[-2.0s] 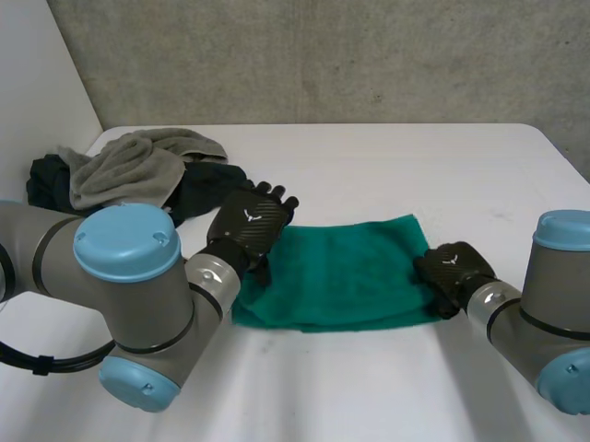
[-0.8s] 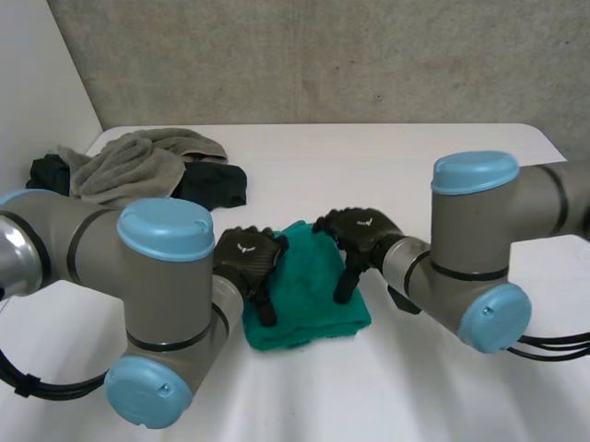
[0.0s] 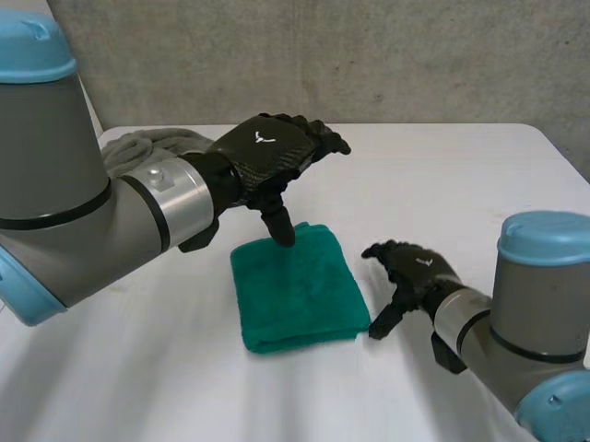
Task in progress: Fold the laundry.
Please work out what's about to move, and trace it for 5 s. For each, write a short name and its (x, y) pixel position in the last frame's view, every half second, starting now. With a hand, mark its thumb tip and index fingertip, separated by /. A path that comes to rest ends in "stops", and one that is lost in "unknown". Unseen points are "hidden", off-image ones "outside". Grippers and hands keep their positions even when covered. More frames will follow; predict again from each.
green towel: (298, 288) (288, 289) (346, 233) (500, 195) (544, 194) stops
gray towel: (138, 167) (138, 167) (138, 167) (138, 167) (138, 167) (148, 172) (196, 196) (244, 220) (279, 242) (291, 257) (306, 260)
dark navy cloth: (135, 192) (135, 192) (135, 192) (135, 192) (135, 192) (149, 198) (218, 231) (288, 265) (329, 285) stops
left robot hand: (288, 242)/(348, 151) (290, 250)/(349, 159) (290, 247)/(349, 156) (295, 253)/(355, 163) (296, 252)/(354, 163) (286, 242)/(339, 151) (304, 259)/(350, 172) (323, 277)/(361, 192) (301, 277)/(334, 196) (242, 239)/(268, 172) (289, 174)/(311, 124)
right robot hand: (374, 334)/(364, 255) (331, 344)/(316, 269) (378, 238)/(377, 201) (535, 208)/(537, 174) (575, 230)/(584, 179) outside outside outside (444, 286)/(410, 207) (440, 280)/(402, 199) (460, 237)/(425, 150)

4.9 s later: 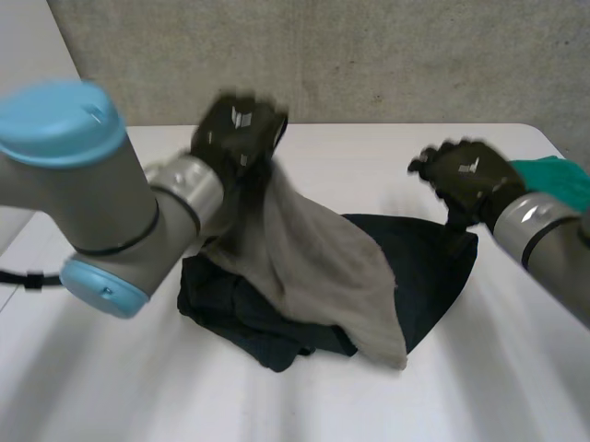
gray towel: (293, 253) (355, 285) (347, 299) (350, 296) (417, 230) (438, 223) (458, 217) (479, 210) (477, 221) (474, 232) (473, 231)
dark navy cloth: (328, 285) (328, 285) (328, 285) (328, 285) (297, 285) (242, 264) (188, 242) (134, 221) (122, 215) (111, 210) (112, 222)
left robot hand: (261, 175)/(277, 147) (402, 169)/(447, 29) (263, 266)/(300, 172) (226, 340)/(254, 263) (238, 324)/(264, 274) (218, 281)/(241, 221) (198, 237)/(218, 168) (179, 193)/(195, 114) (161, 191)/(171, 131) (143, 189)/(147, 147) (178, 220)/(190, 153)
right robot hand: (449, 252)/(411, 168) (504, 174)/(481, 78) (427, 283)/(383, 202) (392, 287)/(367, 242) (463, 166)/(444, 124) (479, 160)/(461, 118) (495, 153)/(477, 112) (512, 147)/(493, 106) (501, 162)/(482, 120) (490, 177)/(471, 134) (487, 173)/(469, 130)

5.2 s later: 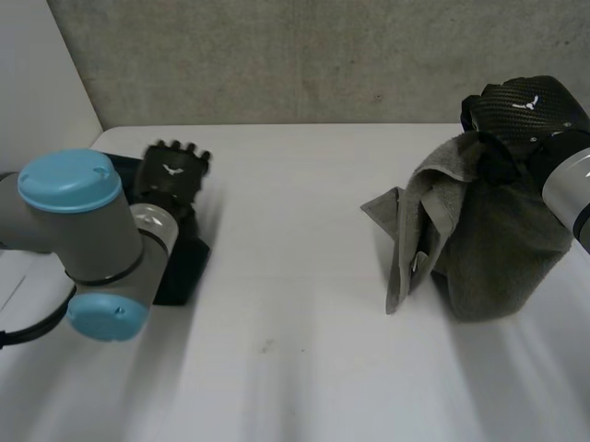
gray towel: (472, 230) (439, 227) (406, 224) (374, 230) (355, 256) (351, 242) (349, 233) (346, 247) (338, 240) (333, 227) (328, 213)
left robot hand: (192, 232)/(206, 156) (226, 234)/(238, 172) (261, 237)/(270, 189) (278, 241)/(285, 207) (244, 247)/(250, 217) (224, 215)/(228, 184) (201, 186)/(202, 157) (204, 203)/(209, 174) (200, 186)/(206, 156) (193, 156)/(197, 125) (186, 126)/(189, 95)
right robot hand: (486, 171)/(468, 129) (462, 172)/(437, 122) (438, 172)/(406, 116) (417, 186)/(385, 121) (418, 257)/(407, 181) (464, 251)/(457, 192) (526, 194)/(521, 143) (497, 266)/(478, 189) (483, 283)/(458, 212) (508, 249)/(488, 195) (533, 214)/(518, 178)

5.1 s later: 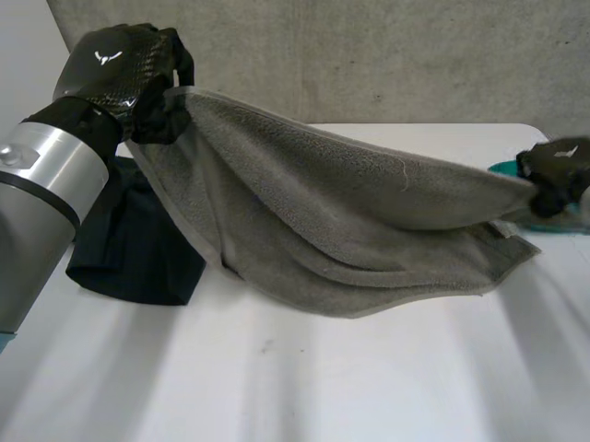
gray towel: (327, 210) (343, 121) (350, 76) (324, 204) (334, 233) (343, 261) (342, 259) (341, 255) (349, 272) (349, 267) (344, 246)
left robot hand: (184, 120)/(187, 88) outside outside (198, 230)/(209, 199) (184, 272)/(201, 232) (170, 313)/(192, 265) (169, 307)/(190, 258) (170, 281)/(183, 249) (167, 285)/(189, 250) (173, 254)/(196, 208) (186, 199)/(205, 136)
right robot hand: (538, 207)/(524, 175) outside outside (466, 228)/(442, 191) (495, 268)/(468, 232) (524, 308)/(494, 273) (523, 314)/(491, 275) (522, 316)/(491, 278) (531, 295)/(503, 262) (525, 247)/(502, 203) (509, 181)/(494, 115)

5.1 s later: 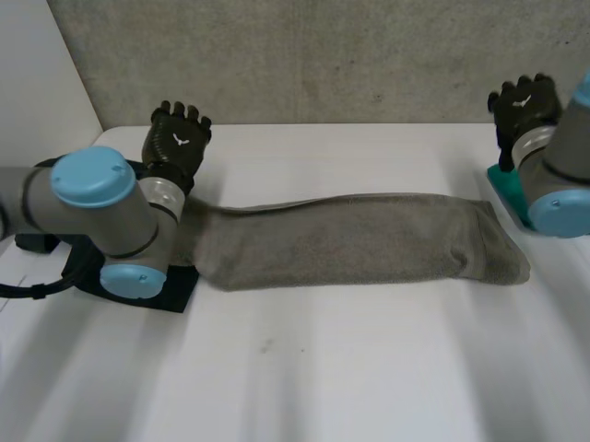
gray towel: (343, 242) (360, 243) (413, 248) (388, 254) (369, 259) (369, 259) (369, 259) (375, 261) (389, 265) (403, 270) (369, 260)
left robot hand: (188, 188)/(206, 122) (193, 235)/(212, 159) (186, 268)/(206, 183) (192, 262)/(212, 178) (201, 258)/(222, 175) (227, 259)/(248, 179) (253, 259)/(274, 183) (266, 260)/(287, 185) (261, 261)/(280, 185) (256, 262)/(274, 185) (231, 250)/(249, 168)
right robot hand: (506, 168)/(492, 98) (541, 213)/(528, 161) outside outside (299, 278)/(265, 237) (354, 287)/(329, 243) (409, 296)/(393, 249) (449, 298)/(436, 252) (464, 288)/(448, 249) (479, 278)/(461, 245) (323, 295)/(301, 261)

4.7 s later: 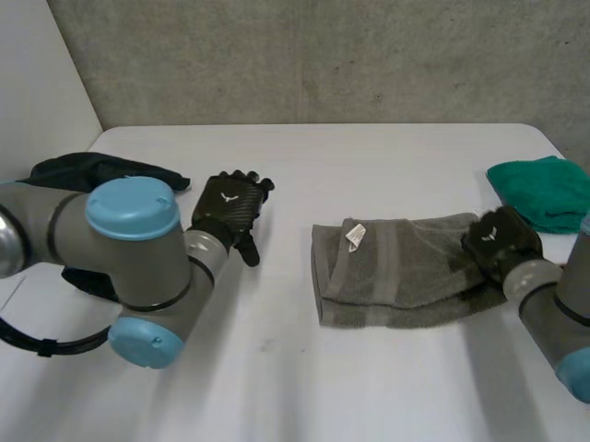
gray towel: (409, 272) (365, 263) (360, 269) (360, 269) (358, 269) (353, 262) (404, 224) (535, 72) (560, 180) (562, 186) (562, 186)
left robot hand: (254, 262)/(271, 185) (266, 247)/(284, 161) (317, 273)/(334, 188) (317, 296)/(344, 214) (321, 239)/(376, 139) (321, 246)/(374, 148) (318, 250)/(369, 151) (313, 251)/(362, 154) (310, 258)/(357, 162) (311, 247)/(359, 146) (239, 203)/(269, 106)
right robot hand: (485, 274)/(466, 244) (351, 280)/(332, 226) (399, 278)/(380, 201) (397, 320)/(372, 247) (377, 343)/(345, 261) (370, 314)/(343, 240) (417, 249)/(396, 203) (567, 97)/(537, 32) (587, 198)/(572, 163) outside (430, 225)/(408, 145)

